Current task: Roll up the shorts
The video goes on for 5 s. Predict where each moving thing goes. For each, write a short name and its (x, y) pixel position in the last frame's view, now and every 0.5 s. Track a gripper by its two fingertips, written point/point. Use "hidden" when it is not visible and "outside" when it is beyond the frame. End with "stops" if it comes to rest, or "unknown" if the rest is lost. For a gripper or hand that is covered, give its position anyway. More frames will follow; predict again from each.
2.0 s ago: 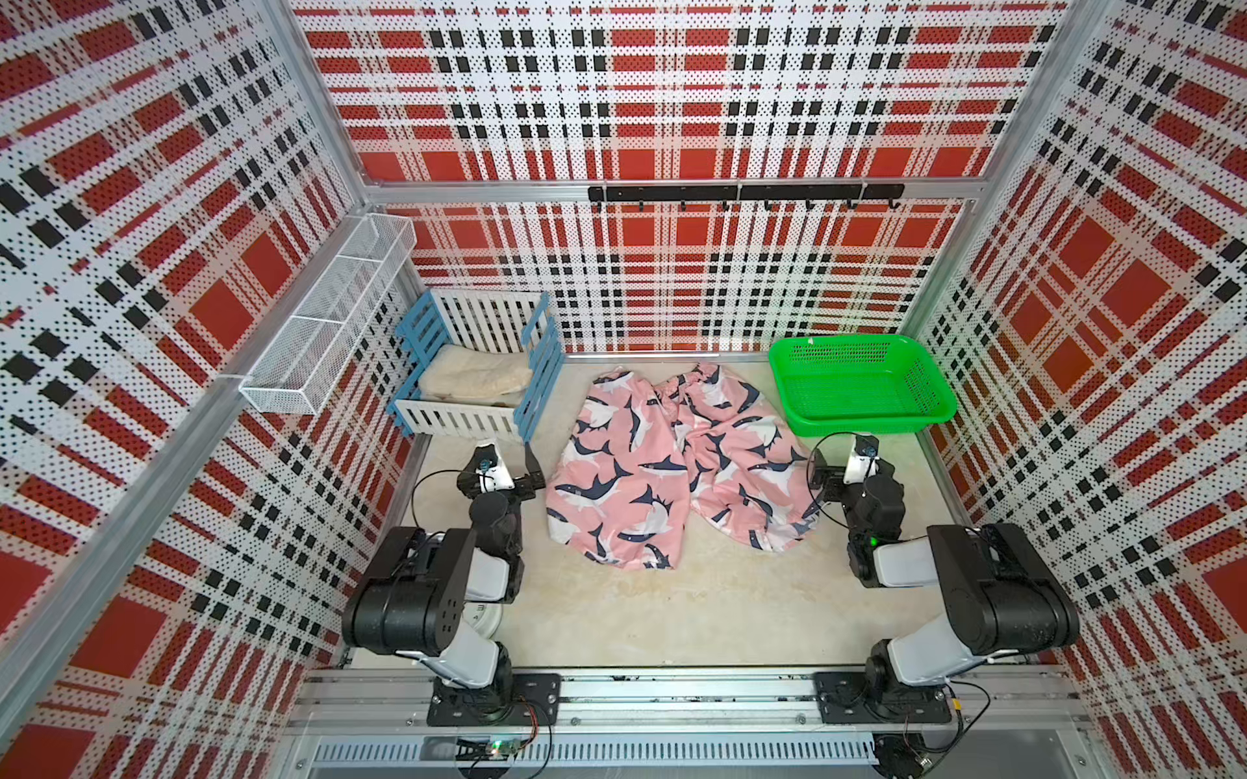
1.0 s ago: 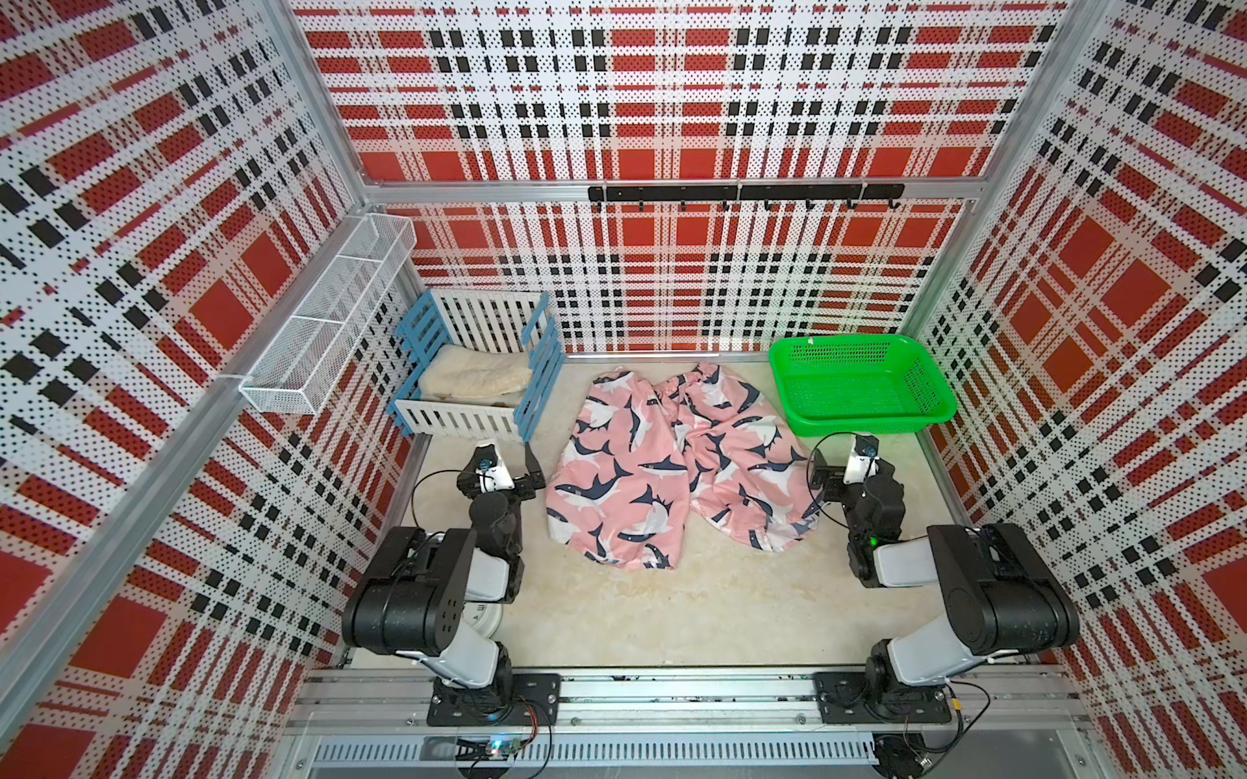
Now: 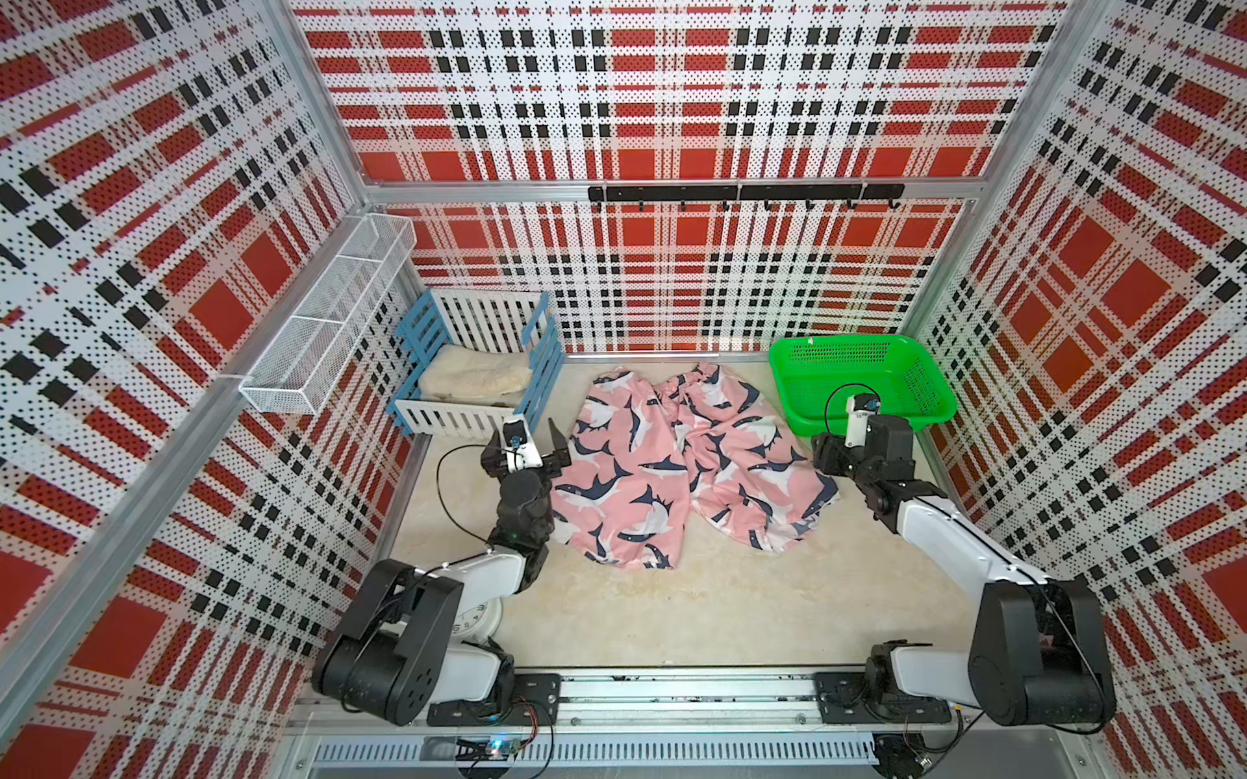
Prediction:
pink shark-print shorts: (674, 465) (674, 465) (676, 467) (688, 462) (693, 465) (692, 465) (692, 465) (692, 465) (692, 466) (692, 467) (694, 446)
robot's left gripper: (495, 433)/(547, 421) (563, 396)/(604, 390) (587, 475)/(626, 474) (697, 506)/(736, 517) (693, 451)/(731, 457) (619, 426)/(654, 421) (570, 462)/(608, 449) (546, 522)/(569, 504) (571, 507)/(571, 507) (567, 507)/(568, 507) (561, 494)/(562, 493)
robot's right gripper: (811, 439)/(840, 442) (714, 465)/(738, 462) (682, 438)/(703, 437) (636, 426)/(654, 425) (698, 374)/(718, 377) (702, 482)/(721, 484) (759, 516)/(780, 521) (779, 540)/(801, 547) (779, 543)/(801, 552) (767, 562)/(784, 574) (829, 480)/(830, 480)

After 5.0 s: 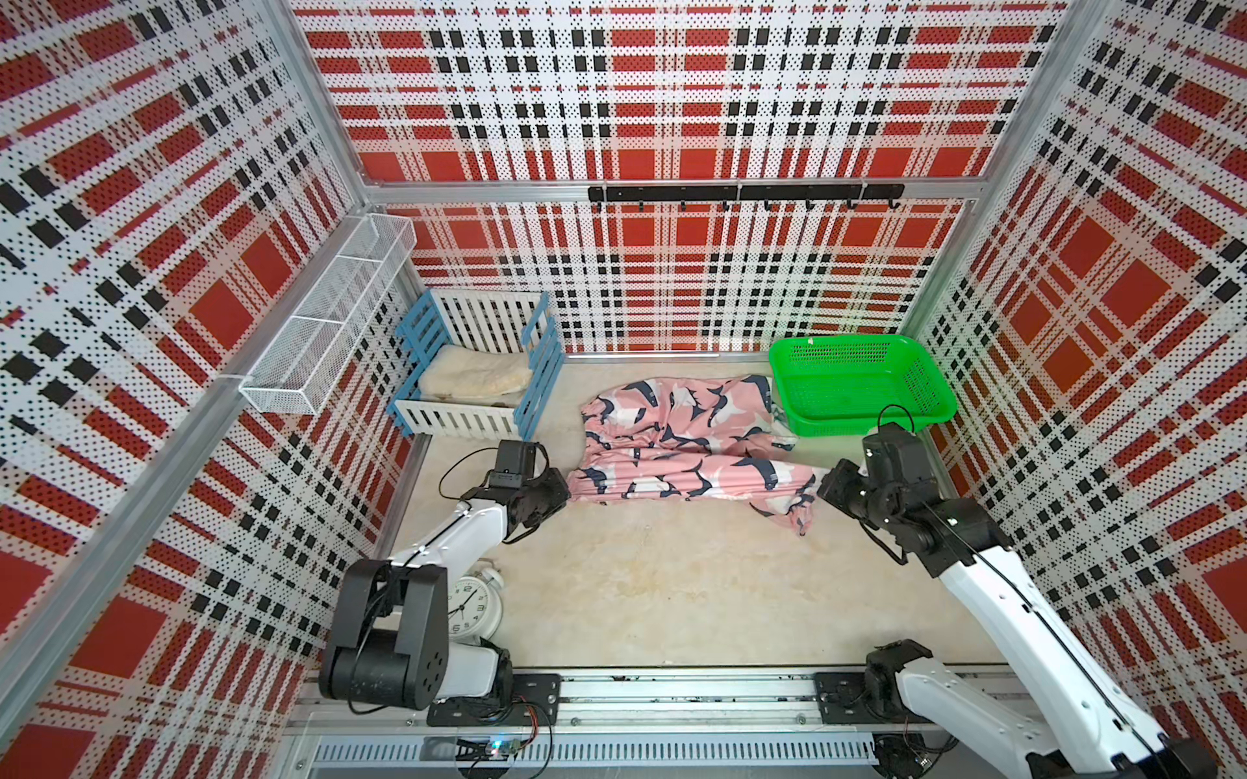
pink shark-print shorts: (694, 446) (694, 477) (694, 477) (696, 442) (676, 365) (678, 364) (699, 381) (698, 435) (709, 477) (699, 455) (688, 432)
robot's left gripper: (561, 494)/(562, 494) (563, 511)/(564, 510) (561, 512)/(562, 511) (554, 423)/(555, 423) (489, 257)/(489, 257) (542, 204)/(542, 203) (536, 280)/(537, 279) (592, 533)/(592, 533) (551, 495)/(552, 494) (560, 405)/(561, 404) (558, 405)/(576, 395)
robot's right gripper: (829, 480)/(830, 480) (810, 541)/(826, 550) (789, 580)/(804, 589) (823, 456)/(824, 457) (946, 296)/(947, 297) (881, 202)/(883, 202) (895, 275)/(896, 276) (876, 518)/(877, 518) (829, 455)/(830, 456) (786, 352)/(786, 352) (739, 344)/(772, 354)

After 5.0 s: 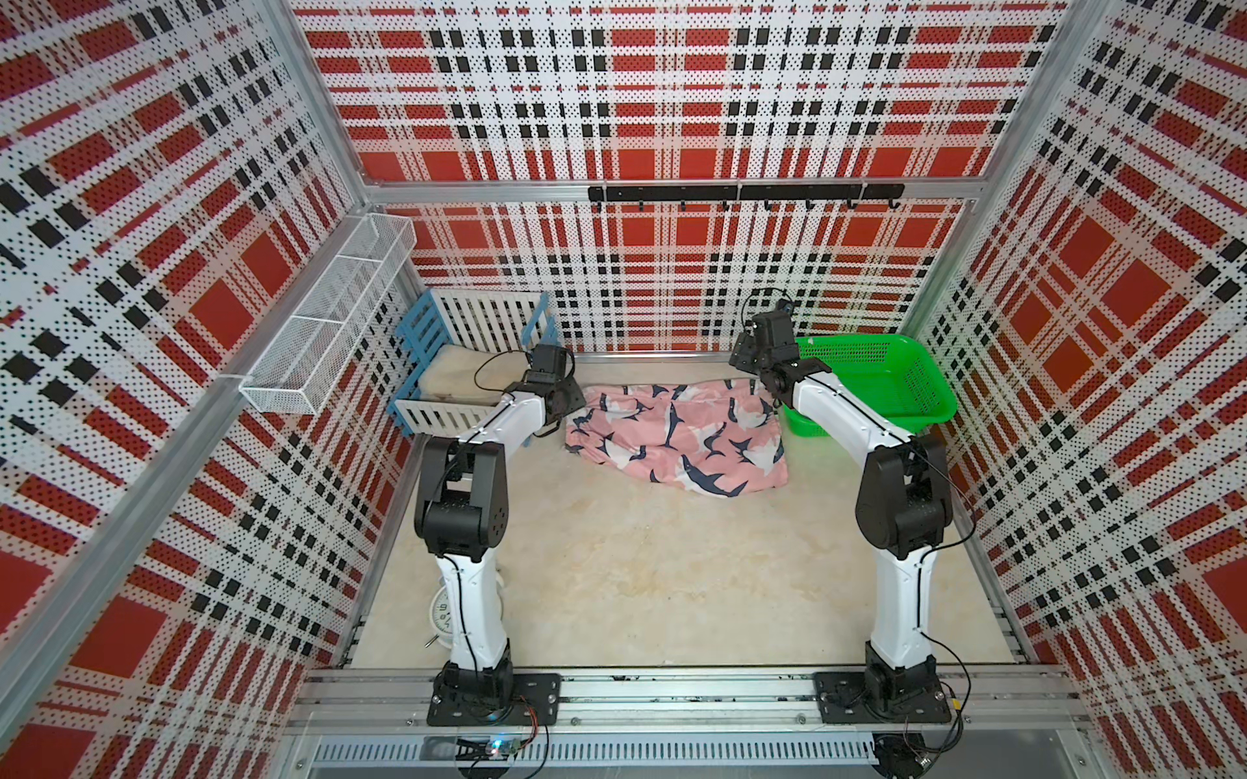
pink shark-print shorts: (688, 432) (680, 440) (684, 454) (695, 470) (698, 473) stops
robot's left gripper: (558, 405)/(576, 395) (607, 386)/(617, 385) (604, 476)/(614, 475) (696, 539)/(709, 540) (665, 492)/(675, 492) (636, 476)/(657, 477) (638, 487)/(658, 489) (615, 479)/(648, 484) (598, 479)/(637, 498) (661, 557)/(684, 605) (657, 546)/(672, 588)
robot's right gripper: (739, 344)/(772, 354) (683, 428)/(713, 431) (701, 437)/(728, 442) (658, 402)/(679, 404) (685, 368)/(709, 361) (714, 538)/(716, 497) (704, 592)/(696, 556) (699, 583)/(698, 559) (710, 580)/(710, 576) (719, 574)/(719, 570) (722, 574)/(722, 570)

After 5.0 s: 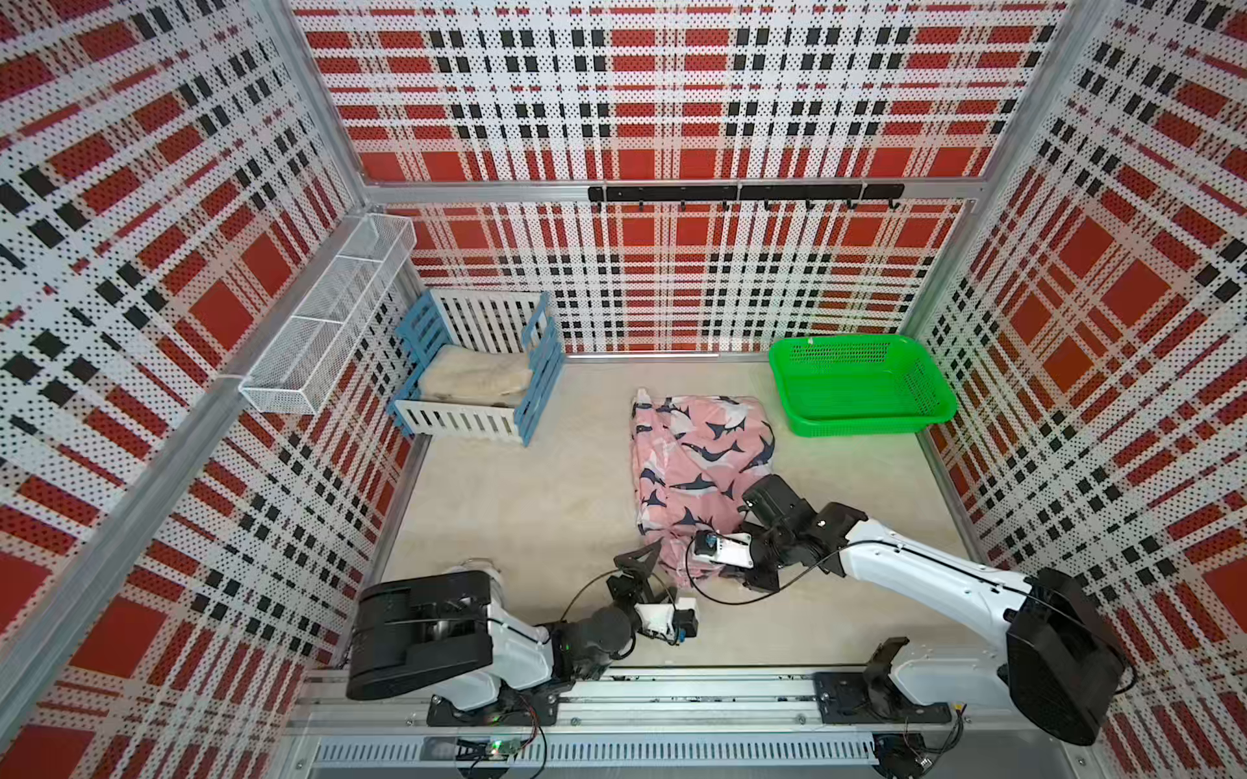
robot's left gripper: (657, 544)/(672, 586) (688, 546)/(693, 567) (685, 563)/(686, 567) (688, 556)/(690, 560) (681, 550)/(683, 552) (685, 551)/(687, 552) (646, 525)/(663, 537) (659, 557)/(674, 585) (674, 560)/(687, 612) (691, 552)/(694, 583) (707, 571)/(707, 573)
robot's right gripper: (722, 574)/(722, 570) (724, 576)/(724, 571) (724, 564)/(728, 535) (726, 540)/(728, 527) (714, 590)/(713, 549) (721, 583)/(716, 542) (714, 558)/(714, 557) (727, 579)/(727, 576) (731, 578)/(731, 575) (731, 581)/(731, 578) (736, 557)/(737, 532)

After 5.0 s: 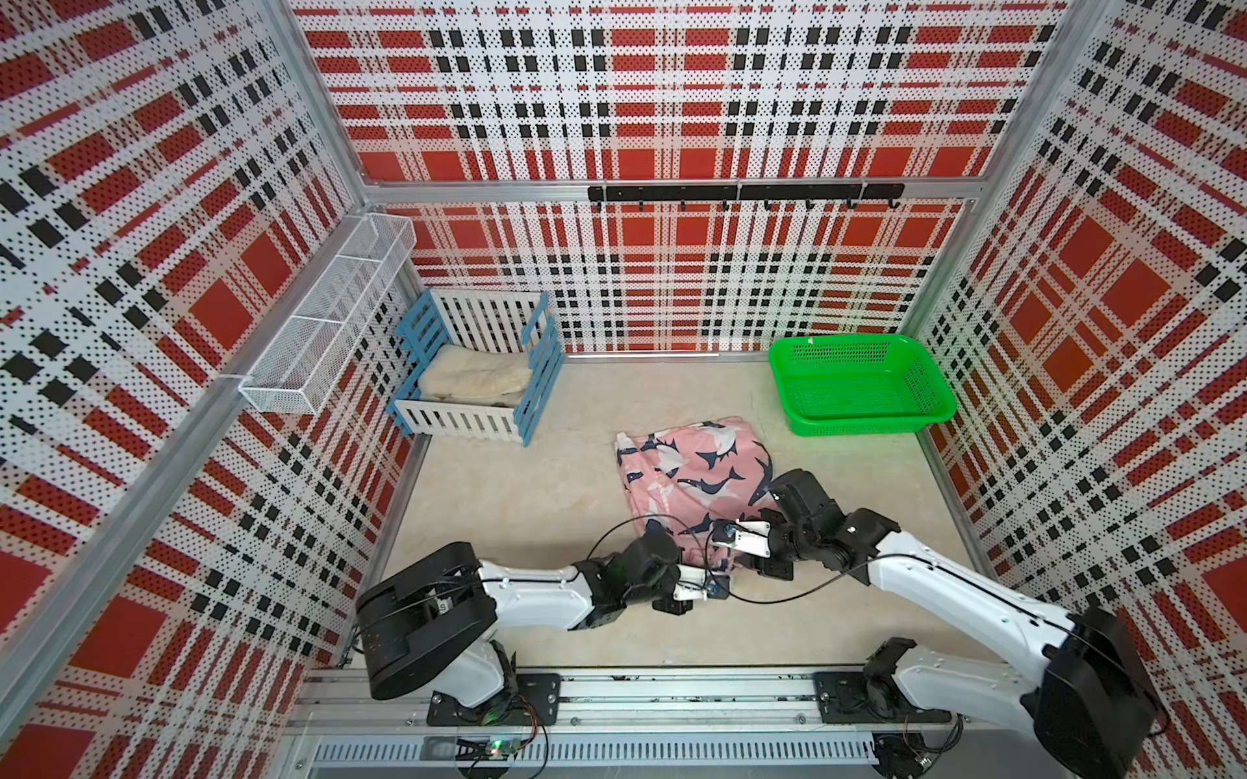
pink shark-print shorts: (701, 497) (704, 506) (702, 498) (698, 496) (691, 496) (684, 508) (688, 516) (687, 518) (684, 519) (684, 526) (692, 529)
robot's left gripper: (706, 572)/(706, 574) (701, 575)/(700, 577) (684, 560)/(684, 562) (683, 555)/(683, 556) (681, 553)/(682, 566) (660, 503)/(670, 542) (680, 540)/(687, 587) (683, 563)/(689, 602) (689, 585)/(690, 587) (677, 576)/(679, 578) (690, 580)/(691, 581)
robot's right gripper: (735, 560)/(736, 538) (755, 524)/(763, 495) (729, 603)/(724, 575) (721, 589)/(717, 555) (715, 555)/(715, 550) (723, 564)/(723, 561) (728, 589)/(728, 587) (732, 584)/(732, 582) (738, 557)/(742, 526) (736, 563)/(737, 522) (735, 604)/(722, 557)

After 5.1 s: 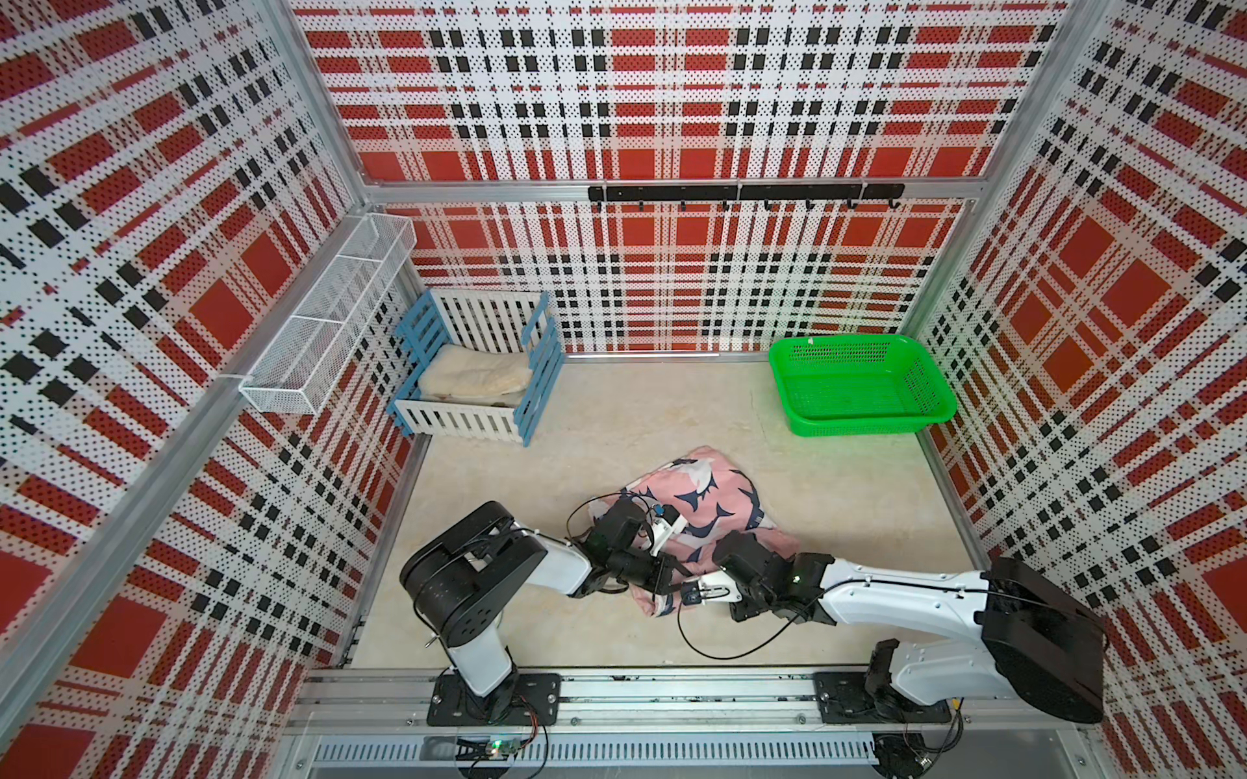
pink shark-print shorts: (696, 530) (682, 518) (676, 539) (669, 556) (666, 565) (671, 568) (675, 568) (690, 558) (720, 549) (714, 563) (701, 559)
robot's left gripper: (693, 583)/(694, 584) (675, 556)/(687, 564) (655, 562)/(672, 589) (678, 597)/(687, 628) (668, 582)/(677, 614) (679, 595)/(679, 597) (681, 598)/(681, 602) (686, 596)/(687, 600) (701, 590)/(701, 594) (682, 597)/(682, 601) (676, 592)/(676, 594)
robot's right gripper: (732, 592)/(723, 545) (728, 568)/(728, 565) (720, 589)/(720, 585) (710, 601)/(711, 598) (701, 610)/(701, 608) (698, 610)/(699, 601) (709, 518)/(732, 503) (749, 508)/(750, 508) (758, 506)/(771, 503) (748, 486)/(778, 455) (713, 649)/(700, 593)

